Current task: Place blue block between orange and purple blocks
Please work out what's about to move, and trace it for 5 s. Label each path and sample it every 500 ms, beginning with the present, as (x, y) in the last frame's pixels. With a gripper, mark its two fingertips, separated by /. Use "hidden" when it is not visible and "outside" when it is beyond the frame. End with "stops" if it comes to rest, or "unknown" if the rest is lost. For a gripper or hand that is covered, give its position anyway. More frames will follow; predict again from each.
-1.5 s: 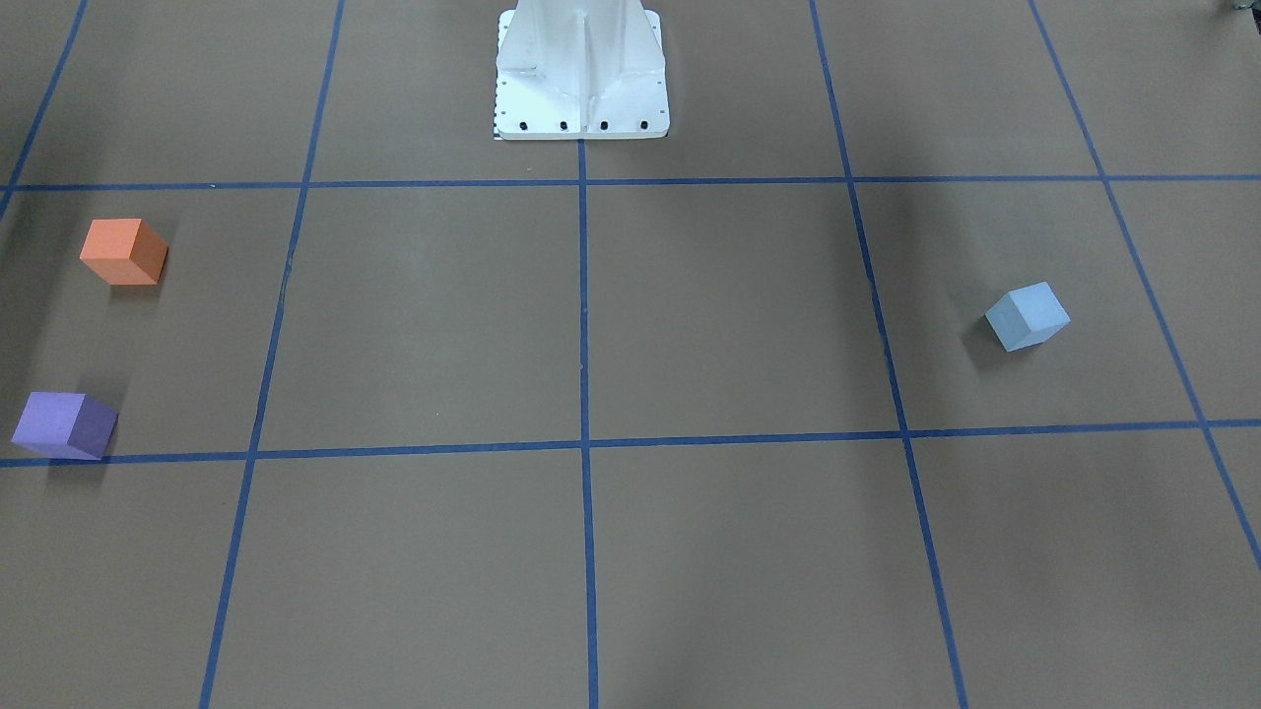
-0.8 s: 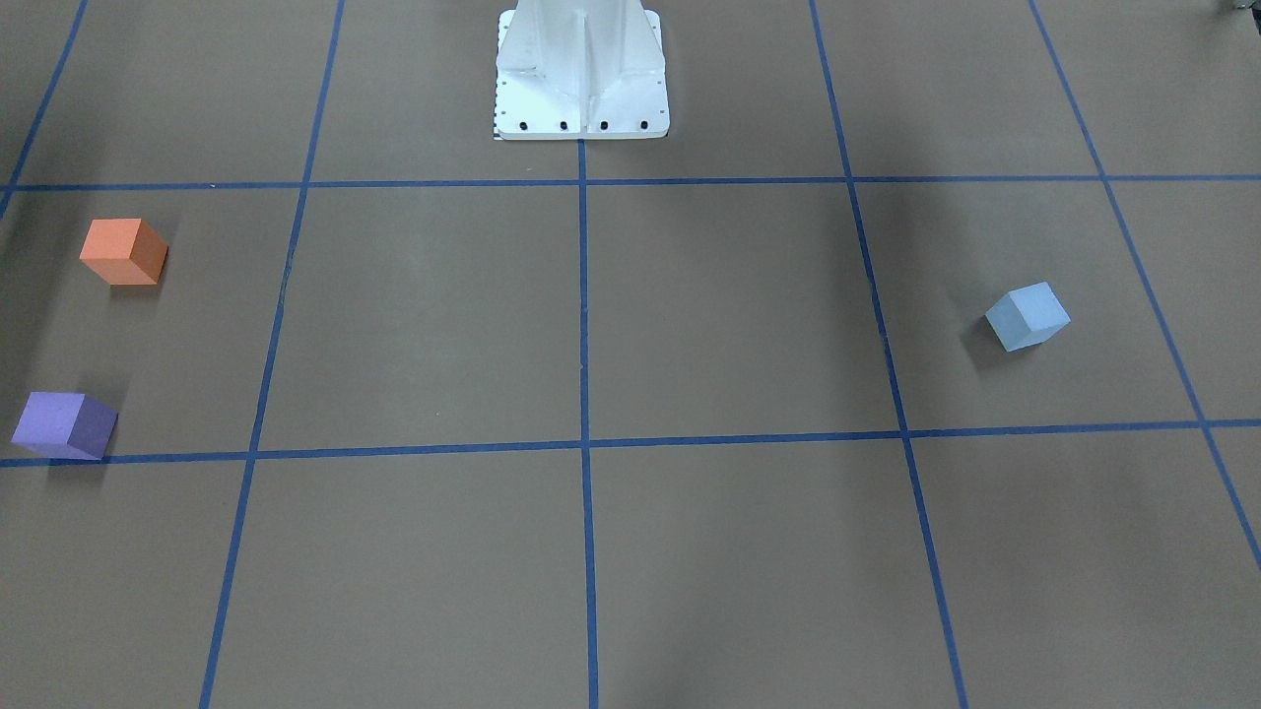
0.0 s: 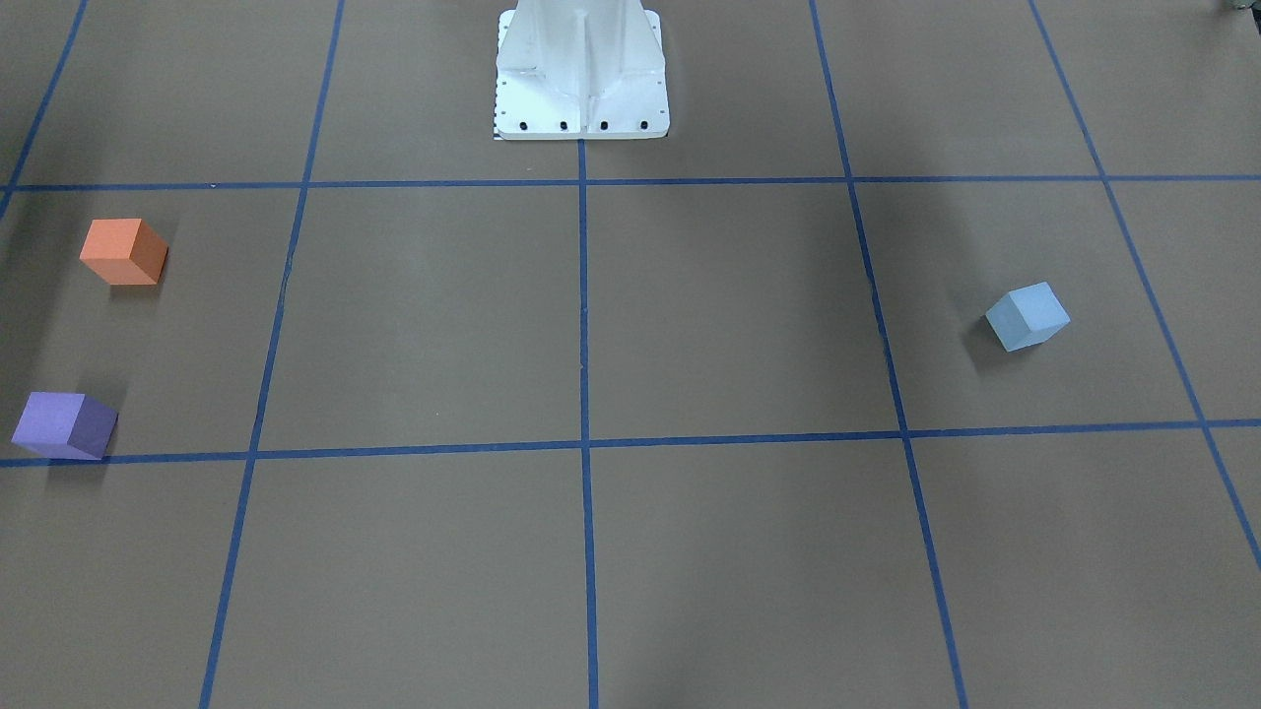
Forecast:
light blue block: (1027, 317) (1027, 317) (1027, 317) (1027, 317) (1027, 317) (1027, 317) (1025, 317) (1014, 311) (968, 308) (870, 311) (769, 318)
robot's left gripper: outside outside/(1204, 253) (1165, 273)/(1096, 279) (1096, 285)/(1030, 295) (1084, 304)/(1020, 312) (1071, 305)/(1009, 311) (1060, 306)/(1000, 313) (1035, 309)/(997, 313) (996, 298)/(956, 297) (851, 290)/(808, 291) (685, 271)/(642, 274)

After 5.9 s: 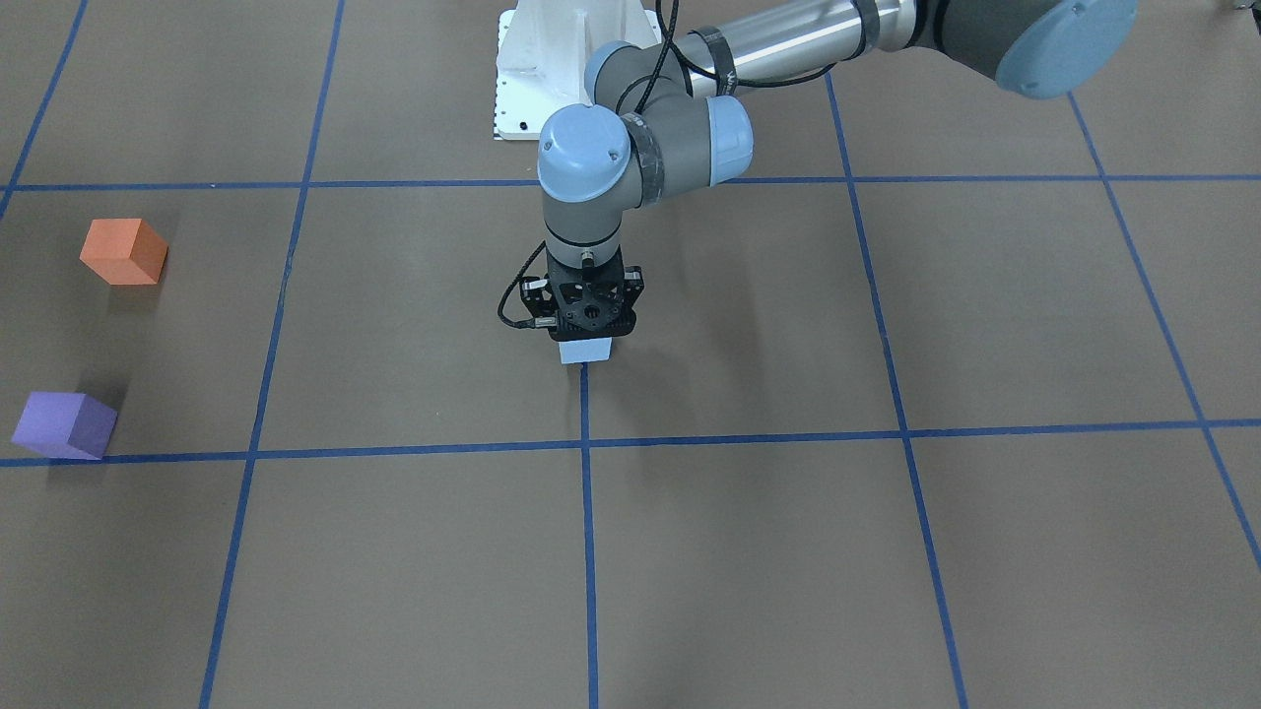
light blue block: (585, 331) (584, 332) (584, 334) (583, 335) (583, 335) (583, 335) (583, 335) (583, 335) (578, 326) (523, 313) (352, 325)
robot's left gripper: (600, 321)/(561, 324) (611, 318)/(547, 322) (618, 307)/(545, 310) (746, 315)/(669, 314) (933, 305)/(854, 304) (1041, 287)/(960, 291) (1068, 298)/(985, 300) (1097, 306)/(1012, 306) (1105, 309)/(1019, 310) (1194, 327)/(1105, 327) outside/(1223, 314)
robot's right gripper: outside (15, 206)/outside (219, 198)/(125, 201) (437, 215)/(343, 217) (570, 271)/(487, 274) (619, 307)/(544, 313) (611, 316)/(541, 325) (611, 333)/(544, 345) (604, 344)/(556, 351) (565, 312)/(521, 317) (376, 335)/(325, 339)

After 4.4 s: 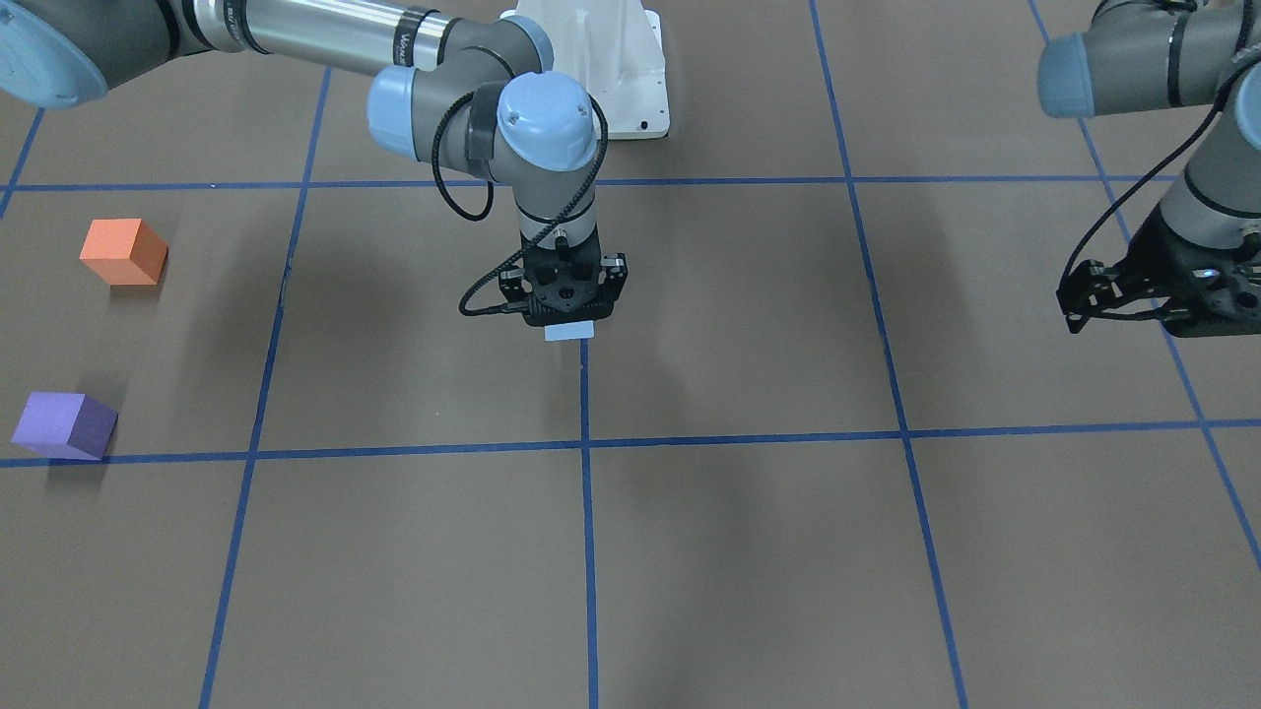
light blue block: (569, 309) (403, 321) (216, 333) (97, 331) (76, 323) (84, 329) (93, 334) (99, 337) stops
robot's left gripper: (1155, 324)/(1069, 327) outside/(1196, 319) outside/(1249, 305) stops
robot's right gripper: (589, 321)/(546, 326) (442, 322)/(392, 326) (212, 350)/(158, 353) (119, 335)/(67, 336) (95, 332)/(46, 329) (108, 347)/(59, 344) (121, 349)/(74, 347) (118, 345)/(72, 343) (127, 337)/(49, 335) (107, 317)/(25, 317) outside

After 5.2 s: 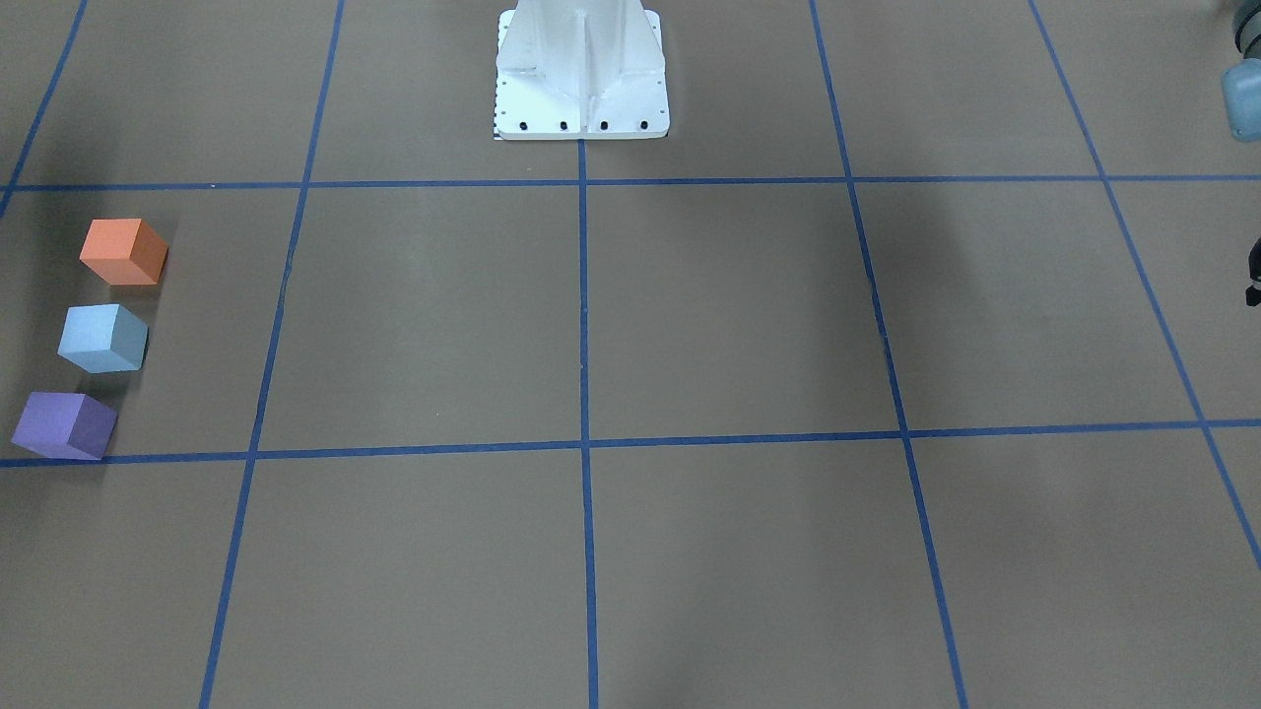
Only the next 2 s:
robot's left gripper: outside/(1253, 304) outside outside stops

